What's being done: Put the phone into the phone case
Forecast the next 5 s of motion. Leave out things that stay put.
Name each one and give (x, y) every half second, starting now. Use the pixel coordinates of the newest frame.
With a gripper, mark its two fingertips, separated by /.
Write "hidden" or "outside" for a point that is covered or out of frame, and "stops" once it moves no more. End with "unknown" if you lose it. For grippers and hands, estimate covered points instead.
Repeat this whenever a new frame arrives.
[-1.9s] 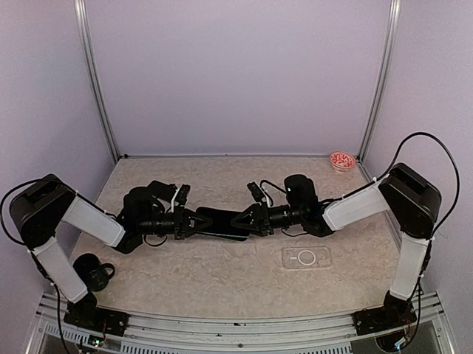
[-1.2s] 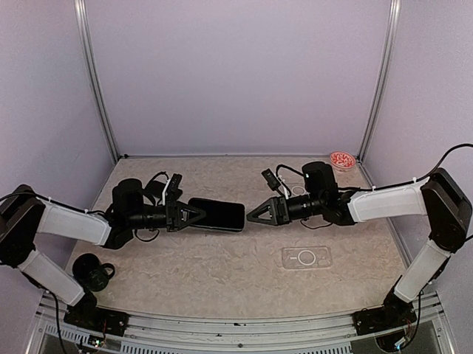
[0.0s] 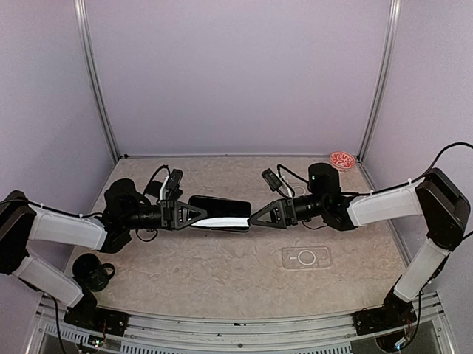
robot's left gripper: (206, 214)/(206, 214) (208, 214)/(207, 214) (210, 216)/(210, 216) (210, 219)/(210, 218) (211, 220)/(211, 219) (211, 222)/(212, 222) (210, 220)/(210, 220) (207, 216)/(207, 216) (206, 214)/(206, 214) (205, 217)/(205, 217) (206, 220)/(206, 219)
robot's right gripper: (252, 220)/(251, 220) (256, 215)/(251, 214) (252, 216)/(249, 216) (250, 220)/(250, 220) (248, 221)/(248, 221) (248, 222)/(248, 222) (247, 221)/(249, 221) (244, 224)/(243, 225) (241, 227)/(241, 227) (240, 225)/(240, 225) (241, 229)/(246, 226)

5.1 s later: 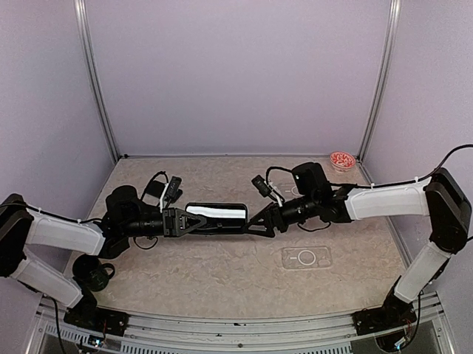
black phone: (216, 219) (217, 223) (222, 228) (224, 230) (225, 230) (228, 229) (232, 229) (233, 229) (233, 229) (232, 229) (245, 215)
robot's left gripper: (206, 221)/(206, 221) (207, 224)/(207, 224) (212, 230)/(213, 230) (214, 232)/(215, 232) (215, 232)/(216, 232) (216, 230)/(217, 229) (210, 223)/(217, 220) (210, 225)/(214, 224) (211, 227)/(214, 227) (192, 218)/(206, 213) (174, 212)/(191, 203)
robot's right gripper: (243, 230)/(251, 223) (253, 238)/(260, 209) (244, 247)/(250, 212) (237, 253)/(241, 217) (231, 255)/(235, 220) (234, 245)/(238, 220) (239, 243)/(246, 218) (241, 243)/(248, 218) (240, 246)/(248, 222) (240, 245)/(248, 221) (248, 231)/(260, 210)

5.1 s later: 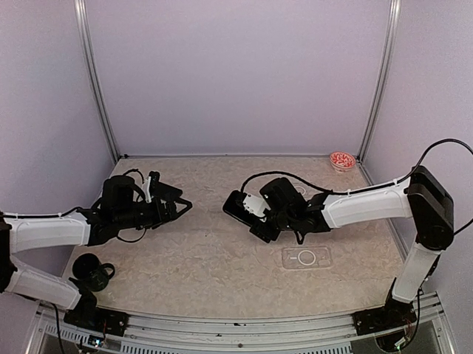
black phone: (248, 212) (282, 201) (277, 193) (255, 208) (251, 211) (247, 210) (245, 215) stops
robot's left gripper: (174, 213)/(190, 205) (172, 218)/(189, 210) (172, 222)/(189, 214) (172, 222)/(188, 213) (172, 222)/(188, 213) (172, 222)/(187, 212) (172, 222)/(187, 212) (170, 220)/(186, 210) (164, 221)/(181, 210) (166, 221)/(183, 210) (171, 223)/(188, 214)
robot's right gripper: (253, 228)/(265, 208) (286, 216)/(294, 196) (285, 203)/(288, 182) (261, 221)/(261, 200) (256, 224)/(256, 204) (251, 224)/(252, 204) (252, 230)/(252, 209) (253, 229)/(255, 205) (258, 198)/(271, 174) (283, 207)/(306, 194) (313, 228)/(332, 224)

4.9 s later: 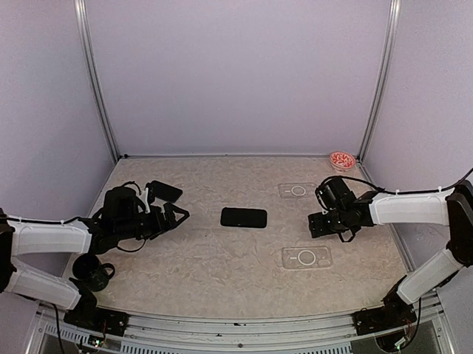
clear phone case with white ring: (307, 257) (307, 257) (307, 257) (306, 257) (299, 254) (276, 242) (250, 252) (240, 254) (237, 255) (236, 255) (227, 243)
robot's left gripper: (170, 223)/(188, 214) (173, 221)/(190, 212) (174, 220)/(191, 210) (174, 220)/(191, 211) (175, 221)/(192, 211) (197, 207)/(214, 203) (227, 234)/(239, 236) (234, 239)/(243, 241) (238, 243)/(241, 243) (239, 243)/(240, 243) (235, 236)/(236, 236)
robot's right gripper: (311, 227)/(331, 223) (324, 240)/(337, 239) (327, 247)/(335, 248) (327, 250)/(330, 250) (323, 243)/(323, 243) (290, 224)/(290, 224) (256, 225)/(256, 225) (243, 224)/(243, 224) (240, 226)/(240, 226) (239, 226)/(242, 218) (236, 229)/(250, 203)

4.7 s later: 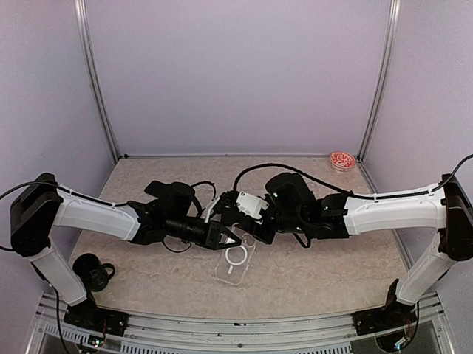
clear phone case with white ring: (236, 255) (220, 231) (210, 220) (201, 210) (194, 201) (196, 201) (202, 201) (212, 211) (224, 229) (230, 243) (232, 250)
robot's left gripper: (239, 243)/(240, 243) (218, 219)/(219, 219) (196, 193)/(197, 193) (188, 188)/(189, 187) (187, 189)/(187, 189) (186, 188)/(187, 188) (182, 190)/(186, 186) (164, 186)/(172, 181) (185, 205)/(191, 204) (196, 212)/(200, 213) (212, 232)/(217, 234)
robot's right gripper: (238, 227)/(244, 212) (238, 223)/(256, 197) (228, 226)/(239, 210) (214, 225)/(219, 216) (205, 217)/(207, 214) (205, 215)/(206, 215) (208, 211)/(208, 211) (225, 223)/(226, 222) (240, 238)/(240, 236) (246, 251)/(246, 250) (248, 257)/(248, 256)

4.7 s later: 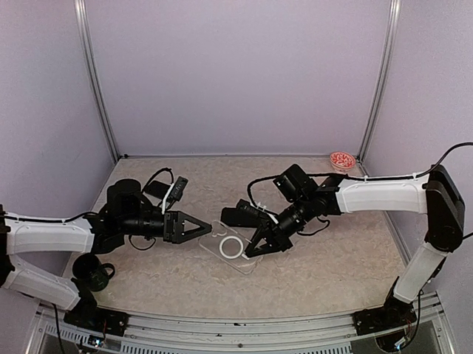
clear phone case with white ring: (231, 247) (232, 253) (233, 259) (234, 261) (235, 258) (235, 258) (235, 261) stops
robot's left gripper: (205, 226)/(210, 228) (216, 241)/(223, 244) (220, 251)/(225, 254) (222, 258)/(223, 258) (224, 253)/(226, 254) (223, 256)/(225, 256) (223, 259)/(227, 257) (219, 258)/(228, 254) (205, 251)/(221, 244) (166, 218)/(184, 205) (130, 206)/(148, 187)
robot's right gripper: (247, 255)/(247, 253) (249, 262)/(249, 260) (249, 264)/(249, 263) (250, 268)/(250, 267) (249, 268)/(251, 252) (255, 235)/(267, 221) (266, 223)/(284, 213) (271, 213)/(292, 206) (271, 210)/(291, 205) (270, 209)/(289, 206) (269, 211)/(287, 207)

